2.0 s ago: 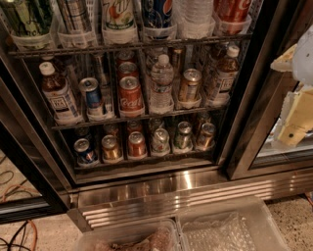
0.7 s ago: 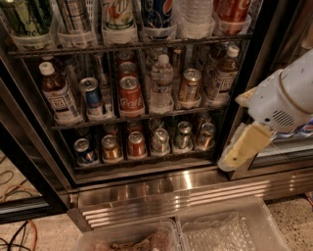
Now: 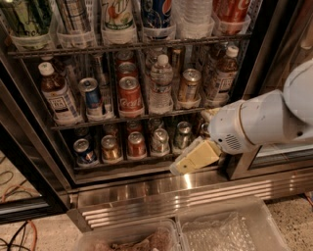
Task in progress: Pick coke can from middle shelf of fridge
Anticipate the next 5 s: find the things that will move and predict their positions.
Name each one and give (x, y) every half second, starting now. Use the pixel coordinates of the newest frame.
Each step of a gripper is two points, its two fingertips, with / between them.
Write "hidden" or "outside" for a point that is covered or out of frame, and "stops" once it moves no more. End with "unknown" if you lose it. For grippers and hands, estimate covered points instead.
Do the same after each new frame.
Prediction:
robot gripper with yellow fingers: (172, 172)/(202, 113) (154, 169)/(191, 113) (143, 169)/(185, 113) (133, 167)/(178, 115) (118, 165)/(168, 117) (104, 161)/(159, 118) (98, 153)/(154, 113) (95, 150)/(152, 113) (92, 148)/(151, 113) (89, 138)/(148, 110) (92, 129)/(146, 106)

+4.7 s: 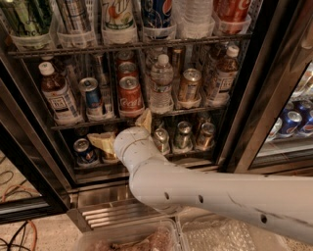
robot gripper with yellow fingers: (88, 136)/(148, 109) (94, 126)/(145, 105) (99, 120)/(142, 104) (103, 115)/(141, 102) (106, 109)/(144, 98) (107, 105)/(145, 95) (107, 103)/(144, 93) (107, 100)/(143, 89) (109, 97)/(141, 86) (111, 95)/(140, 85) (111, 95)/(140, 85)

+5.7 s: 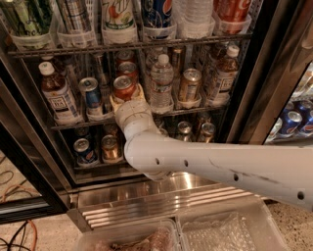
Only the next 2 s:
red Coca-Cola can: (126, 92) (121, 89) (115, 85) (116, 100) (121, 112)
red Coca-Cola can: (129, 80) (128, 81) (128, 81) (128, 87) (129, 93)
red Coca-Cola can: (127, 68) (127, 68) (127, 69) (127, 74) (128, 78)
robot gripper with yellow fingers: (111, 95)/(139, 84) (106, 94)/(133, 80) (101, 92)/(128, 75) (100, 111)/(128, 91) (105, 124)/(135, 104)

